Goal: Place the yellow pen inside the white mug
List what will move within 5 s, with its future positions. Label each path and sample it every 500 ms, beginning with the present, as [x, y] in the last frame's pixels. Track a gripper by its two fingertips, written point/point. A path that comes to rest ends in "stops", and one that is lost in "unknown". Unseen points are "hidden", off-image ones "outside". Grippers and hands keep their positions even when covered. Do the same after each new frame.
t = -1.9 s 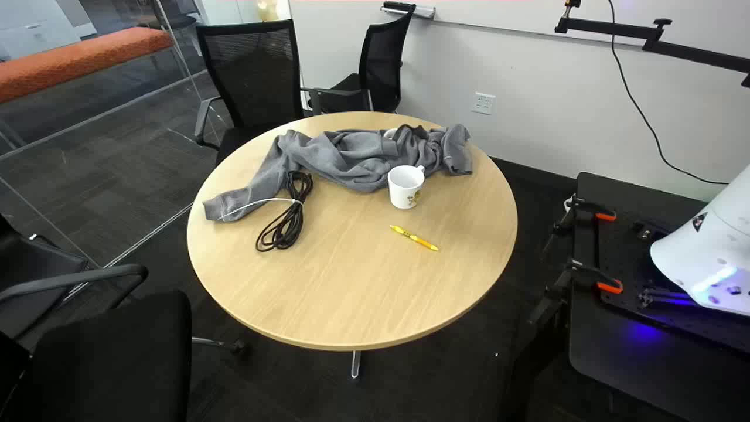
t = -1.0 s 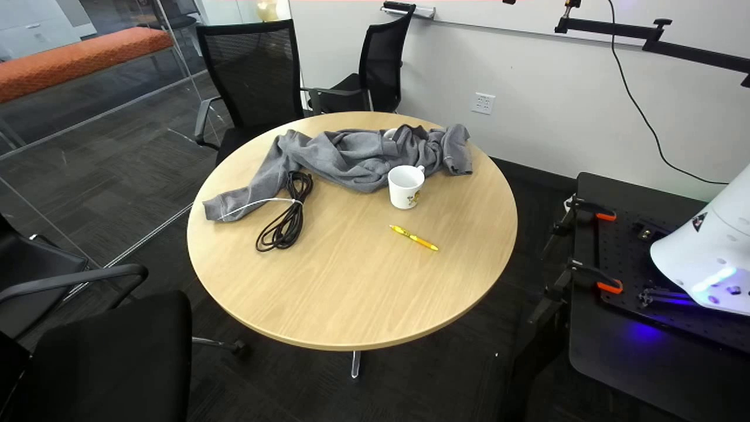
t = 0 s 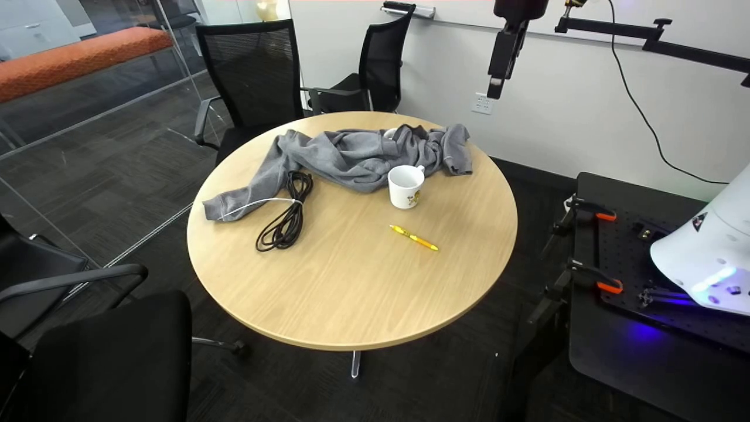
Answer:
gripper: [502, 79]/[492, 97] [473, 107]/[464, 126] [474, 107]/[464, 125] [462, 130]/[447, 150] [456, 164]/[440, 185] [448, 182]/[433, 203] [442, 206]/[428, 229] [428, 214]/[415, 238] [422, 220]/[409, 245] [417, 220]/[404, 244] [409, 228]/[402, 242]

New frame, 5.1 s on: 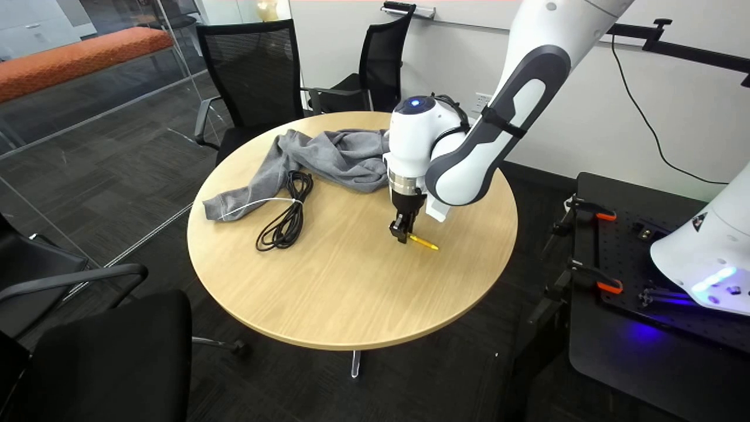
yellow pen: [414, 238] [412, 239] [411, 236] [406, 199] [402, 163] [406, 138] [407, 133] [403, 127] hidden hidden hidden
gripper: [408, 230]/[402, 240] [404, 233]/[402, 237] [403, 229]/[400, 234] [394, 196]/[391, 201] [391, 149]/[386, 153] [401, 121]/[395, 123] [404, 119]/[398, 121] [403, 107]/[396, 108] [415, 111]/[408, 111] [422, 123]/[415, 123] [420, 130]/[414, 129]

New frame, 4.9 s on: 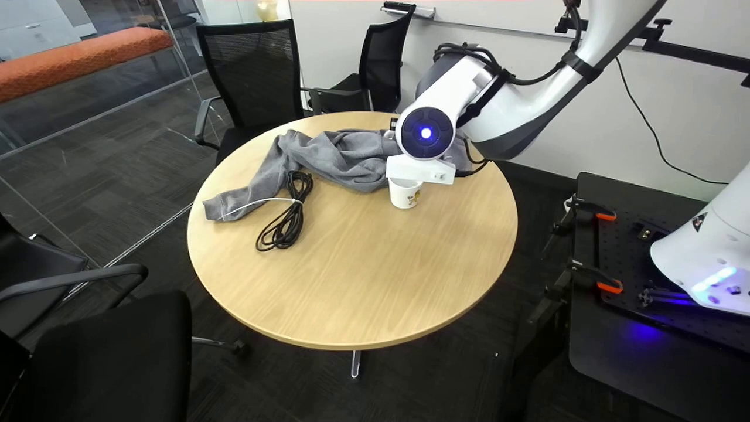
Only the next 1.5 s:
gripper: [422, 127]/[415, 127] [414, 140]/[408, 140] [409, 153]/[403, 152] [412, 155]/[392, 154]

